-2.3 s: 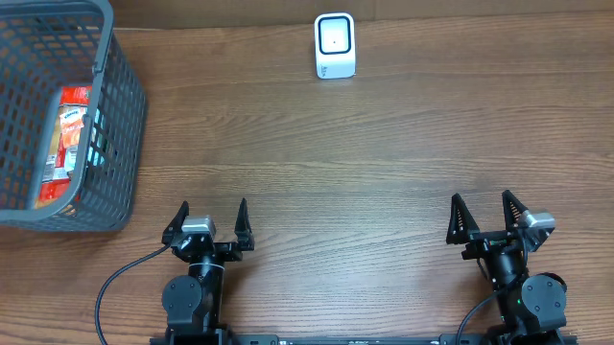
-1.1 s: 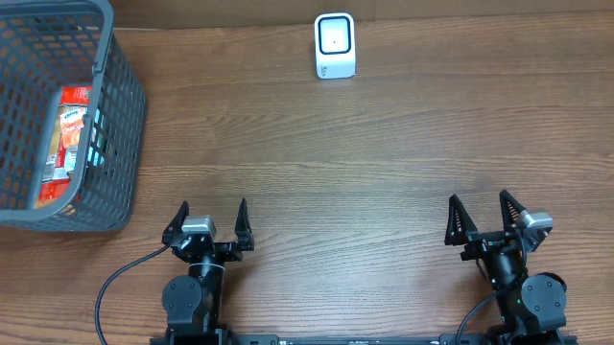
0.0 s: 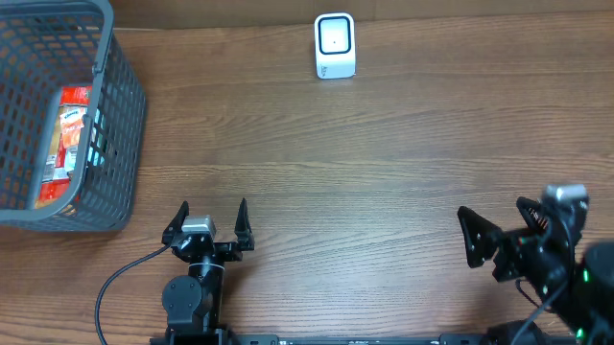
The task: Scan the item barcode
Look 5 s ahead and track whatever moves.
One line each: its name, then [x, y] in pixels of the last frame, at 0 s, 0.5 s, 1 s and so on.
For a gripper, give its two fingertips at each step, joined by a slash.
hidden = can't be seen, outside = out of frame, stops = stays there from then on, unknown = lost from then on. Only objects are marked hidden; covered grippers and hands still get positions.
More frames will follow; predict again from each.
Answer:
left gripper: [185, 201]/[244, 198] [185, 201]/[244, 198] [185, 201]/[244, 198] [185, 201]/[244, 198] [189, 203]/[247, 201] [191, 203]/[252, 206] [174, 171]/[242, 180] [142, 98]/[213, 105] [53, 75]/[104, 66] [4, 107]/[42, 98] [29, 121]/[67, 115]
right gripper: [461, 208]/[520, 198] [441, 182]/[503, 177] [448, 181]/[507, 179] [508, 192]/[559, 205] [519, 188]/[567, 209] stops

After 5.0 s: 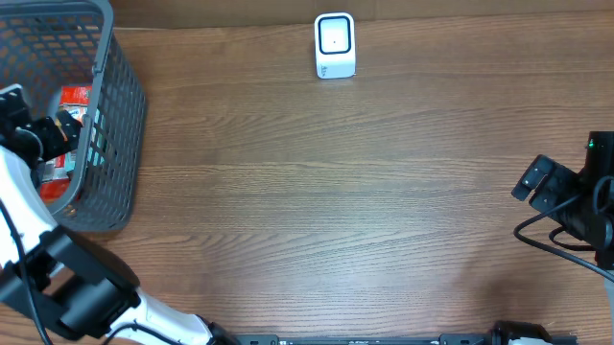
teal and orange tissue pack: [79, 137] [79, 137] [75, 133] [71, 127] [13, 75] [53, 29] [221, 80] [389, 130] [411, 168] [420, 185] [419, 189]
left gripper: [29, 121]/[67, 115] [52, 134]/[86, 130] [55, 134]/[87, 132] [53, 127]/[85, 127] [0, 92]/[42, 86] [31, 56]/[92, 50] [198, 89]/[241, 102] [366, 123]/[390, 153] [395, 161]/[418, 186] [405, 176]/[434, 203] [403, 175]/[441, 210]

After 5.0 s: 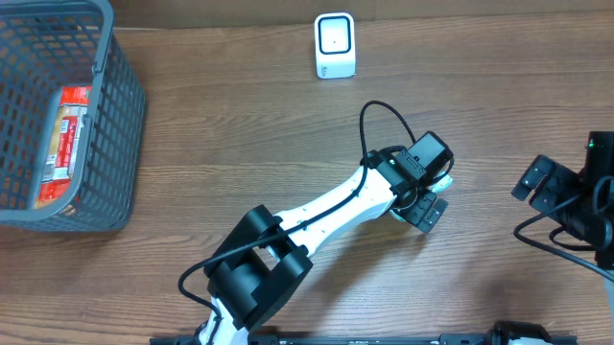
left gripper: [403, 175]/[440, 211] [409, 163]/[448, 196] [409, 152]/[449, 182] [306, 97]/[360, 118] [94, 61]/[157, 55] [7, 102]/[47, 86] [27, 118]/[65, 111] [37, 130]/[73, 127] [46, 142]/[79, 142] stops

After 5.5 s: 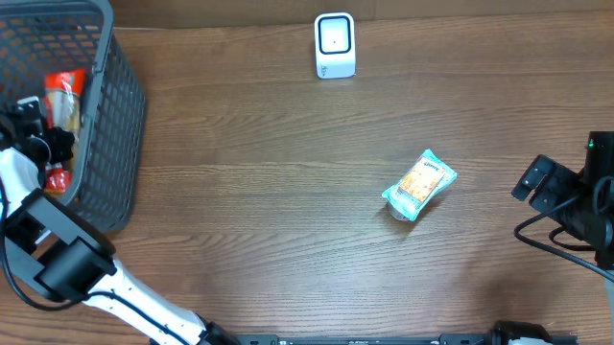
long red spaghetti packet: [61, 134] [15, 89] [114, 73] [221, 133] [295, 178] [309, 185] stops
left gripper: [44, 138]/[74, 140] [7, 104]/[25, 98] [77, 76]/[124, 69] [198, 129]/[232, 131] [281, 170]/[310, 175] [294, 174]/[332, 179] [290, 168]/[335, 173] [287, 156]/[329, 162] [267, 155]/[307, 162] [205, 147]/[244, 150] [189, 148]/[228, 147]

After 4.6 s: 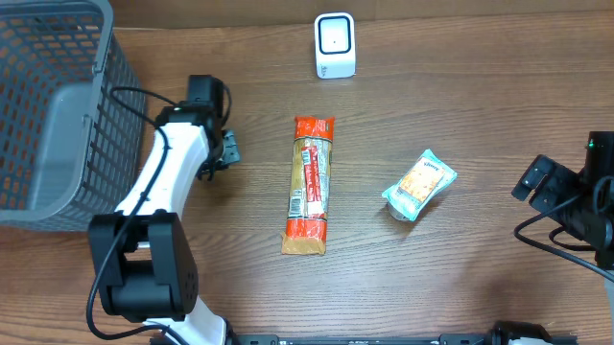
right gripper: [518, 188]/[566, 208] [518, 188]/[566, 208] [518, 188]/[566, 208] [518, 188]/[566, 208] [518, 186]/[565, 207] [513, 176]/[552, 199] [503, 178]/[520, 198] [494, 188]/[506, 202] [478, 183]/[490, 198] [449, 183]/[459, 195] [419, 184]/[426, 193]

